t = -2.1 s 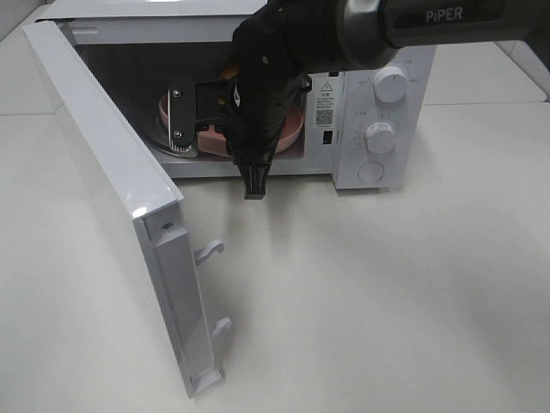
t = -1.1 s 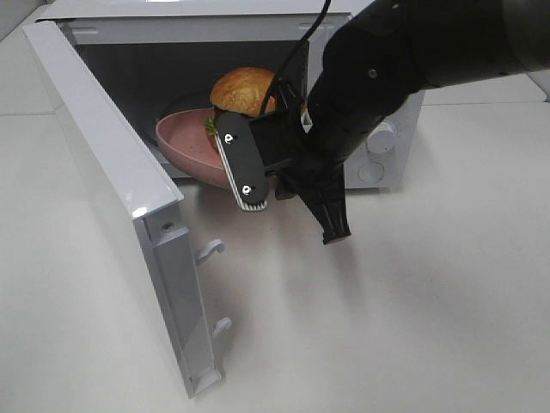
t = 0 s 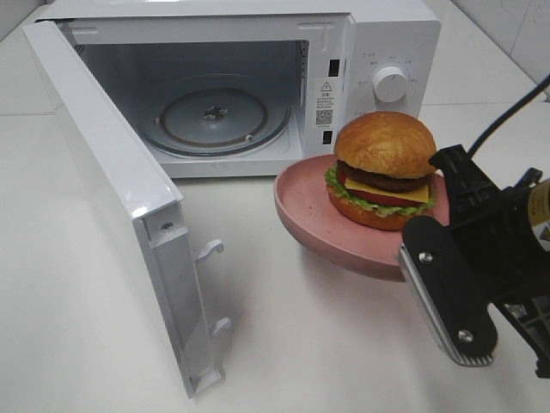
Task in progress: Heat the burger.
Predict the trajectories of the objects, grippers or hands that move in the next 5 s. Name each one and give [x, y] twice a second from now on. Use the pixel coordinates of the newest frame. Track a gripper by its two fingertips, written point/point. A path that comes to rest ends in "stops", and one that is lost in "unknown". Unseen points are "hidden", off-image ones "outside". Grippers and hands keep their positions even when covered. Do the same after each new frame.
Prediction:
pink plate: [368, 217] [452, 244] [509, 251] [523, 244] stops
burger: [383, 170] [471, 203] [533, 220] [547, 219] hidden [548, 227] stops
right gripper: [440, 250]/[445, 231] [513, 283]/[519, 262] [526, 296]/[534, 276] [504, 289]/[513, 271] [490, 299]/[516, 272] [464, 287]/[519, 254] [471, 237]/[529, 216] outside outside outside outside

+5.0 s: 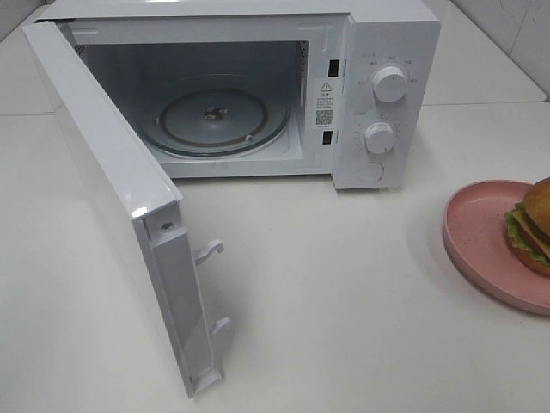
white microwave door: [120, 193] [120, 193] [120, 193] [120, 193] [135, 186] [162, 173] [185, 148] [202, 114] [201, 112] stops
left gripper: outside outside outside outside outside [132, 182]/[137, 164] [174, 173]/[179, 156] [250, 155]/[256, 140] [308, 143]/[314, 129] [331, 145]/[338, 132] [334, 149]/[343, 135]

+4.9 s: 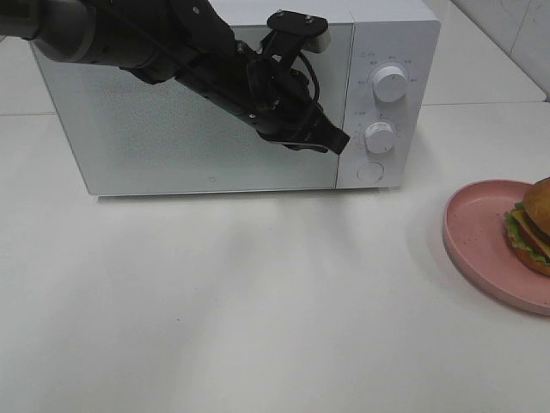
left gripper: [339, 151]/[347, 138] [296, 145]/[312, 129] [222, 161]/[252, 126] [174, 150]/[208, 106] outside outside outside outside outside outside outside

